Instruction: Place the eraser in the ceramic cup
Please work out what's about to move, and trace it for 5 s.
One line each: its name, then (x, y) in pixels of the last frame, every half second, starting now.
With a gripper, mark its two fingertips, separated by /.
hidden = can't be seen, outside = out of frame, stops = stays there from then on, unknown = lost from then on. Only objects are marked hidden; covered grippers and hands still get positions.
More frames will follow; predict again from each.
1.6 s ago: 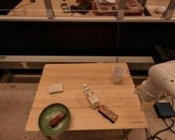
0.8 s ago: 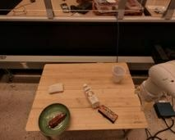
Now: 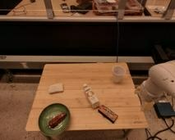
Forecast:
robot's right gripper: (143, 110)/(136, 92) (144, 110)/(136, 92) (143, 110)/(136, 92) (141, 111)/(135, 92) (129, 117)/(129, 98) (125, 119)/(127, 99) (114, 123)/(116, 104) (106, 120)/(110, 104) (103, 118)/(107, 104) (103, 116)/(108, 102) (106, 113)/(109, 105)

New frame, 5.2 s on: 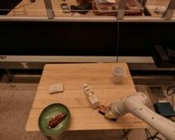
black eraser with orange label: (109, 113) (109, 108) (113, 103) (117, 97) (122, 91) (132, 85) (136, 80) (136, 75) (133, 71) (126, 69) (122, 67)
robot's right gripper: (107, 111)/(108, 108) (109, 104)/(109, 103) (108, 104)/(109, 103) (112, 100)/(113, 99) (123, 86)/(123, 85) (137, 80)/(138, 79) (135, 78)/(137, 77) (141, 72)/(142, 71) (134, 68)/(135, 67) (128, 65)/(129, 64) (122, 64)/(123, 63)

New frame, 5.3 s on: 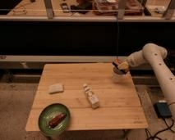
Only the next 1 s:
robot's right gripper: (120, 65)/(124, 62) (117, 69)/(125, 59) (117, 71)/(126, 61)

